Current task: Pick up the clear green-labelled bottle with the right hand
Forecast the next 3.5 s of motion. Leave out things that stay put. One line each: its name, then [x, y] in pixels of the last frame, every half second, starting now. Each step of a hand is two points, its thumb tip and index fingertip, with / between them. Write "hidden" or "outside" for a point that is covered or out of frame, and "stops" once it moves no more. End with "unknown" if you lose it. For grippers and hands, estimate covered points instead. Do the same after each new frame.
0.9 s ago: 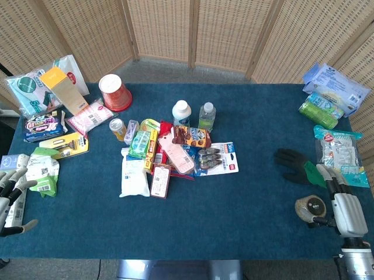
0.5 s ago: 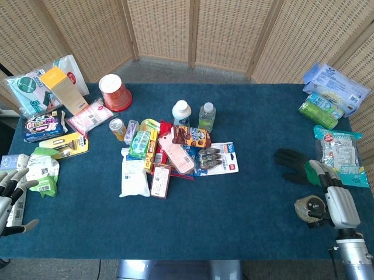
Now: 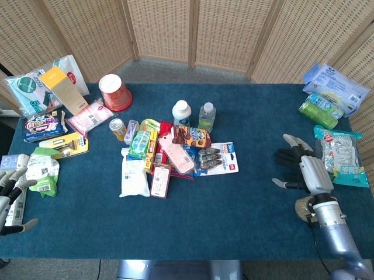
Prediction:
clear green-labelled bottle: [207, 117] [207, 117] [207, 117] [207, 117] [207, 117] [209, 119] [213, 116] [216, 109]
right robot hand: [273, 180]/[284, 135] [249, 155]/[262, 117] [231, 139]/[244, 105] [213, 129]/[226, 97] [200, 127]/[213, 95] [198, 124]/[210, 101] [206, 118]/[212, 104] [213, 113]/[216, 97]

